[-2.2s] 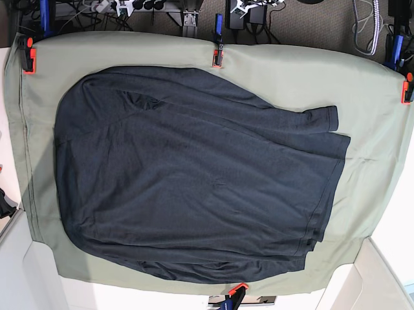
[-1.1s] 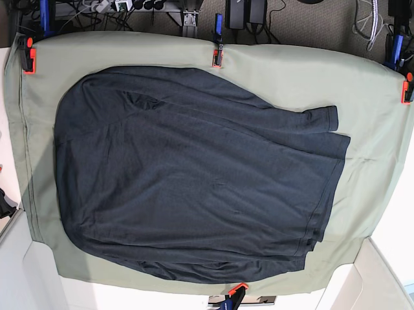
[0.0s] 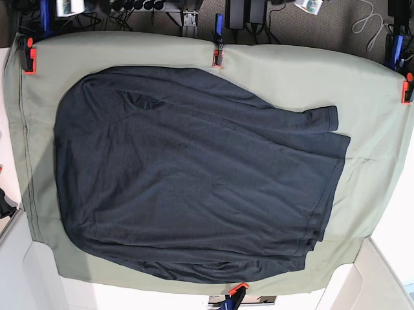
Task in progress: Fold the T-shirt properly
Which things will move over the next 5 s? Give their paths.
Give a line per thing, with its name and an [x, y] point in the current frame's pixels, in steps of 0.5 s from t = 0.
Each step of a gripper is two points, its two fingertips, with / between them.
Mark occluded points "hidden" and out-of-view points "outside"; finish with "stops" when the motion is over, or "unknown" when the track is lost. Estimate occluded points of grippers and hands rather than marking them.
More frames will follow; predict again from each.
dark navy long-sleeved T-shirt: [190, 176] [190, 176] [190, 176] [190, 176] [190, 176] [191, 176] [192, 178] [192, 189] stops
robot's left gripper: [271, 5]/[265, 1] [318, 41]/[297, 28] [339, 80]/[318, 67] [356, 118]/[337, 112] [333, 126]/[315, 121] [323, 115]/[322, 114] [354, 128]/[353, 128] [323, 165]/[322, 164] [345, 163]/[329, 160] [358, 142]/[345, 144] [337, 145]/[324, 148]
robot's right gripper: [101, 10]/[101, 10] [49, 74]/[28, 69] [63, 96]/[45, 88] [74, 93]/[56, 85] [81, 96]/[64, 86] [71, 88]/[71, 88] [56, 109]/[56, 109] [62, 154]/[62, 154] [71, 156]/[59, 148] [70, 151]/[55, 143] [74, 138]/[59, 130]

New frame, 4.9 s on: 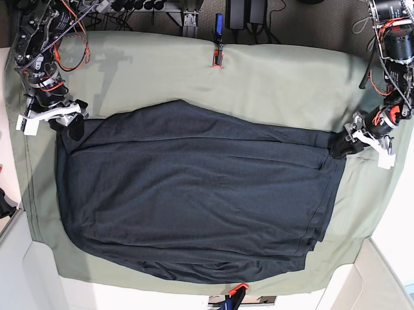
dark navy long-sleeved T-shirt: [192, 192] [192, 192] [192, 192] [193, 195] [195, 214] [194, 218] stops
robot's left gripper: [340, 145]/[328, 148] [335, 146]/[323, 148] [339, 139]/[338, 139] [351, 159]/[350, 158] [345, 184]/[344, 184] [333, 190]/[327, 189] [356, 194]/[343, 197] [336, 195]/[322, 196] [345, 193]/[329, 193] [356, 199]/[342, 202] [321, 190]/[307, 194]
robot's right gripper: [73, 140]/[58, 132] [73, 134]/[60, 126] [68, 130]/[67, 129] [45, 149]/[45, 149] [56, 180]/[55, 179] [65, 186]/[62, 184] [65, 198]/[51, 187] [55, 171]/[40, 159] [67, 180]/[53, 168] [68, 180]/[54, 168] [77, 182]/[63, 171]

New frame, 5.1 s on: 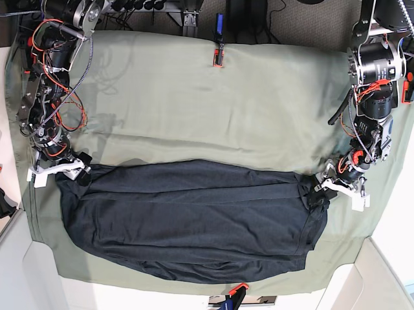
dark navy long-sleeved T-shirt: [192, 218] [191, 218] [200, 195] [208, 153] [210, 139] [210, 138] [211, 138] [211, 138] [211, 138] [211, 138] [210, 133]
robot's left gripper: [314, 190]/[301, 194] [309, 187]/[307, 188] [339, 190]/[337, 190] [358, 128]/[356, 127] [340, 108]/[336, 106] [362, 120]/[350, 114] [389, 166]/[376, 161] [364, 185]/[352, 187] [337, 189]/[324, 191] [342, 201]/[341, 201] [351, 190]/[350, 189]
robot's right gripper: [83, 183]/[68, 173] [76, 174]/[74, 173] [68, 152]/[66, 151] [64, 97]/[63, 97] [58, 91]/[52, 91] [35, 111]/[20, 108] [45, 168]/[32, 163] [90, 171]/[77, 167] [92, 168]/[79, 165] [88, 169]/[88, 169] [78, 158]/[77, 158]

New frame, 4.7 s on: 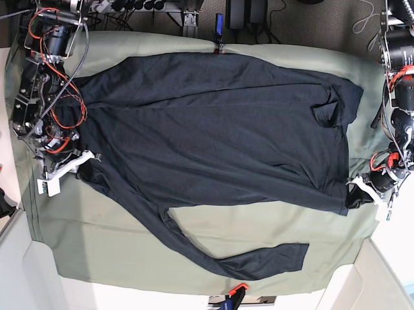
dark navy long-sleeved T-shirt: [212, 138] [208, 129] [202, 119] [201, 116] [201, 116] [202, 113] [203, 108] [206, 108] [208, 108] stops
robot's left gripper: [347, 204]/[346, 204] [368, 170]/[367, 170] [359, 141]/[355, 140] [373, 146]/[359, 141] [372, 143]/[358, 139] [371, 143]/[357, 139] [371, 145]/[357, 141] [328, 169]/[313, 159] [251, 197]/[235, 186] [210, 202]/[193, 196] [216, 205]/[214, 204]
robot's right gripper: [85, 178]/[84, 177] [62, 139]/[61, 139] [55, 125]/[51, 125] [72, 184]/[55, 181] [161, 195]/[142, 198] [158, 201]/[158, 202] [181, 136]/[180, 137] [140, 142]/[118, 146] [76, 146]/[57, 143] [84, 138]/[66, 135] [85, 138]/[67, 135]

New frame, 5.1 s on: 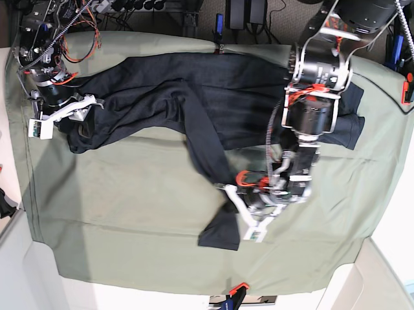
dark navy long-sleeved T-shirt: [210, 108] [212, 104] [210, 101] [210, 101] [210, 101] [209, 101] [208, 101] [208, 101] [228, 105] [227, 108] [201, 105]
robot's left gripper: [229, 206]/[227, 206] [270, 181]/[268, 180] [324, 123]/[319, 120] [339, 109]/[321, 100] [359, 119]/[346, 120] [355, 119]/[345, 120] [320, 111]/[311, 112] [311, 109]/[309, 109] [363, 134]/[361, 134] [342, 148]/[340, 147] [234, 118]/[222, 102]
robot's right gripper: [85, 138]/[67, 135] [85, 140]/[67, 136] [84, 139]/[66, 136] [84, 140]/[66, 137] [80, 140]/[62, 137] [80, 140]/[62, 137] [80, 140]/[62, 137] [80, 140]/[62, 137] [80, 140]/[62, 137] [81, 141]/[63, 138] [76, 136]/[58, 132]

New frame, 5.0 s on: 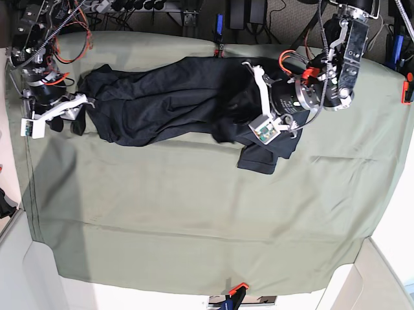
dark navy long-sleeved T-shirt: [201, 105] [201, 105] [200, 105] [198, 106] [189, 107] [189, 106] [190, 105] [168, 105] [180, 107] [200, 105] [204, 103]
robot's left gripper: [234, 118]/[222, 102] [231, 130]/[217, 111] [254, 143]/[238, 127] [278, 118]/[262, 104] [266, 115]/[263, 113] [228, 94]/[226, 93] [177, 81]/[176, 79] [236, 113]/[234, 111] [288, 122]/[286, 121] [292, 118]/[291, 117] [284, 109]/[283, 108]
robot's right gripper: [76, 136]/[58, 132] [99, 112]/[76, 109] [131, 113]/[109, 114] [96, 120]/[95, 120] [94, 121]/[92, 121] [94, 121]/[93, 121] [94, 121]/[93, 121] [62, 128]/[61, 127] [111, 144]/[110, 144] [236, 105]/[234, 106] [280, 119]/[258, 140]

